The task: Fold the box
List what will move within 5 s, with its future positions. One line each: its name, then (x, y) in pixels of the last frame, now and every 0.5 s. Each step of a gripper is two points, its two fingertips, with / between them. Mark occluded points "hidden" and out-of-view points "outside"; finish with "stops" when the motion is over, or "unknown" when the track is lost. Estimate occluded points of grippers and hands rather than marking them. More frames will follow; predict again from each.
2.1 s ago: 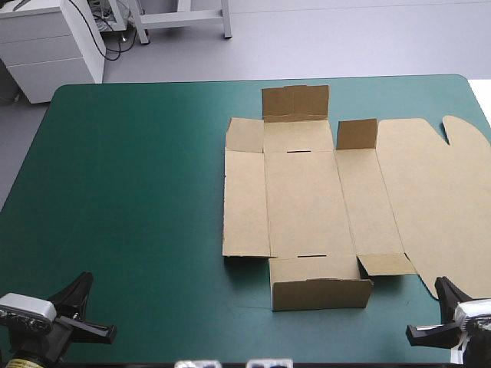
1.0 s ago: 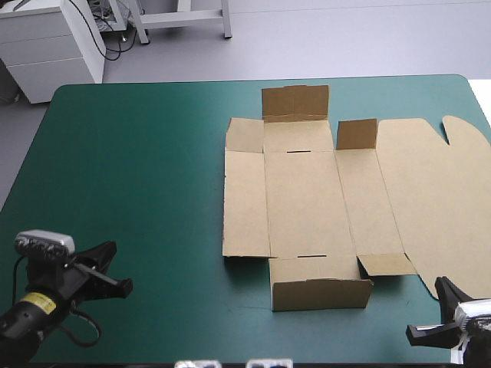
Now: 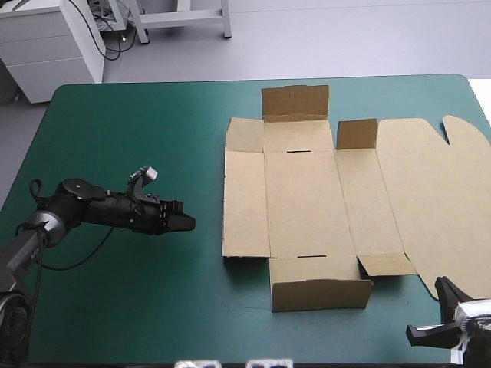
brown cardboard box: (357, 201) (357, 201) (357, 201) (357, 201) (357, 201) (358, 201) (360, 201) (363, 201) (360, 196) (334, 198) (300, 203)
left gripper: (194, 222)/(193, 225) (201, 218)/(187, 227) (214, 216)/(198, 228) (234, 215)/(218, 228) (247, 212)/(231, 227) (248, 209)/(232, 224) (251, 210)/(238, 223) (255, 219)/(248, 225) (245, 218)/(243, 220) (214, 205)/(210, 206) (173, 190)/(169, 191)
right gripper: (438, 279)/(445, 278) (438, 279)/(445, 278) (438, 279)/(445, 278) (438, 279)/(445, 278) (438, 279)/(445, 278) (438, 279)/(445, 278) (438, 279)/(445, 278) (438, 279)/(445, 278) (439, 276)/(446, 274) (432, 268)/(439, 266) (421, 258)/(428, 256)

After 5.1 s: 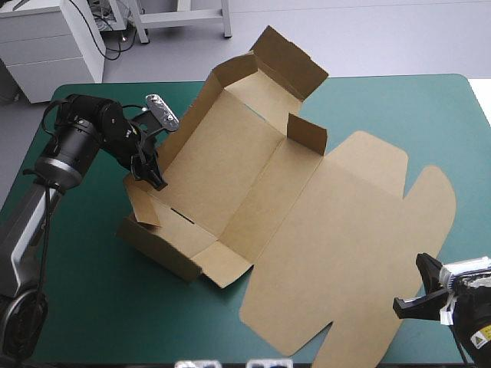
brown cardboard box: (292, 204) (248, 233) (263, 243) (255, 246) stops
left gripper: (163, 187)/(160, 188) (158, 177)/(156, 174) (190, 162)/(188, 159) (195, 159)/(194, 160) (201, 158)/(201, 164) (203, 163)/(202, 170) (205, 170)/(204, 176) (205, 171)/(204, 177) (203, 167)/(203, 173) stops
right gripper: (418, 256)/(425, 254) (411, 254)/(418, 251) (410, 254)/(417, 251) (409, 254)/(416, 251) (409, 254)/(416, 251) (406, 239)/(411, 235) (399, 200)/(402, 194) (382, 177)/(384, 170) (358, 165)/(359, 159) (333, 153)/(334, 148) (332, 165)/(333, 159)

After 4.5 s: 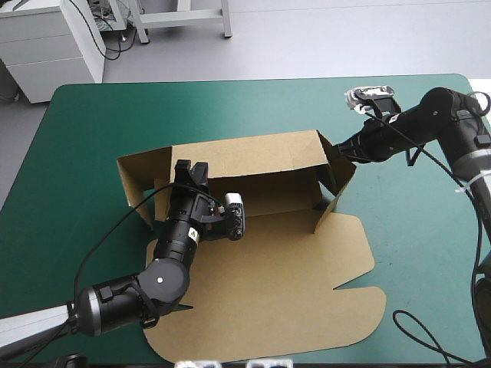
right gripper: (331, 153)/(332, 147) (332, 166)/(333, 160) (333, 179)/(333, 173) (332, 193)/(332, 187) (321, 203)/(320, 198) (308, 208)/(307, 202) (303, 200)/(304, 194) (304, 195)/(305, 189) (302, 199)/(302, 193) (304, 193)/(305, 187) (309, 183)/(310, 177)

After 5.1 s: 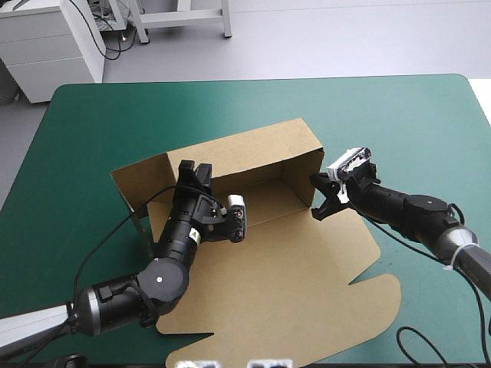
brown cardboard box: (259, 245) (261, 245) (264, 245) (266, 246) (264, 249) (264, 249) (263, 245) (277, 236) (270, 226) (276, 236) (278, 239)
left gripper: (206, 165)/(205, 170) (208, 166)/(208, 171) (211, 167)/(210, 172) (213, 168)/(212, 173) (212, 166)/(211, 171) (212, 165)/(211, 172) (213, 156)/(212, 184) (230, 166)/(226, 198) (226, 169)/(222, 199) (223, 155)/(201, 167) (109, 158)/(98, 165)
right gripper: (310, 181)/(311, 175) (304, 185)/(305, 179) (297, 190)/(298, 184) (289, 185)/(290, 178) (298, 178)/(300, 171) (301, 176)/(303, 169) (302, 169)/(305, 163) (310, 152)/(313, 147) (317, 147)/(321, 142) (323, 155)/(328, 151) (325, 156)/(330, 153)

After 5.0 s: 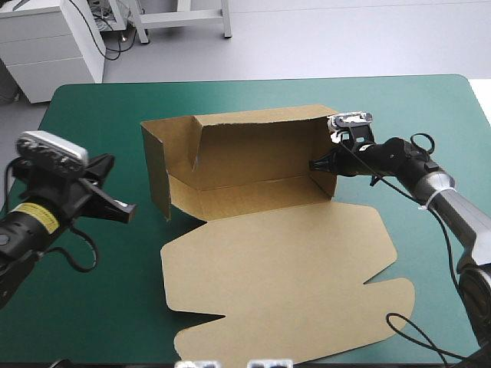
brown cardboard box: (277, 238) (298, 253) (291, 259) (285, 262) (286, 258) (286, 258) (286, 258) (286, 258) (288, 260) (289, 254) (292, 217)
left gripper: (110, 156)/(98, 163) (94, 191)/(100, 193) (102, 188)/(108, 191) (110, 184)/(116, 187) (112, 182)/(117, 186) (112, 182)/(117, 186) (114, 183)/(119, 187) (116, 184)/(121, 188) (115, 184)/(121, 188) (115, 185)/(120, 189) (112, 182)/(117, 186)
right gripper: (325, 156)/(329, 153) (342, 158)/(348, 155) (339, 178)/(345, 175) (334, 193)/(340, 192) (325, 190)/(337, 188) (314, 186)/(337, 181) (314, 191)/(343, 185) (317, 203)/(345, 197) (326, 205)/(341, 202) (331, 194)/(337, 191) (354, 155)/(360, 153)

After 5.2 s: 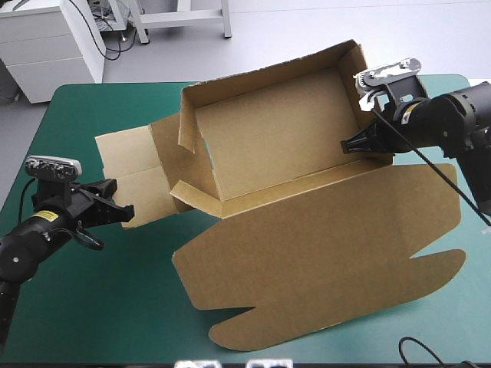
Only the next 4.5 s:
brown cardboard box: (294, 197) (299, 192) (290, 193) (267, 206) (295, 207) (291, 205) (286, 201) stops
left gripper: (110, 180)/(116, 184) (74, 173)/(80, 175) (82, 177)/(87, 180) (121, 172)/(124, 176) (168, 153)/(169, 159) (177, 148)/(178, 154) (183, 145)/(184, 151) (194, 142)/(195, 149) (195, 142)/(196, 149) (189, 141)/(190, 149)
right gripper: (369, 136)/(374, 133) (383, 132)/(389, 129) (384, 130)/(389, 127) (359, 134)/(365, 131) (360, 130)/(365, 127) (357, 131)/(362, 128) stops

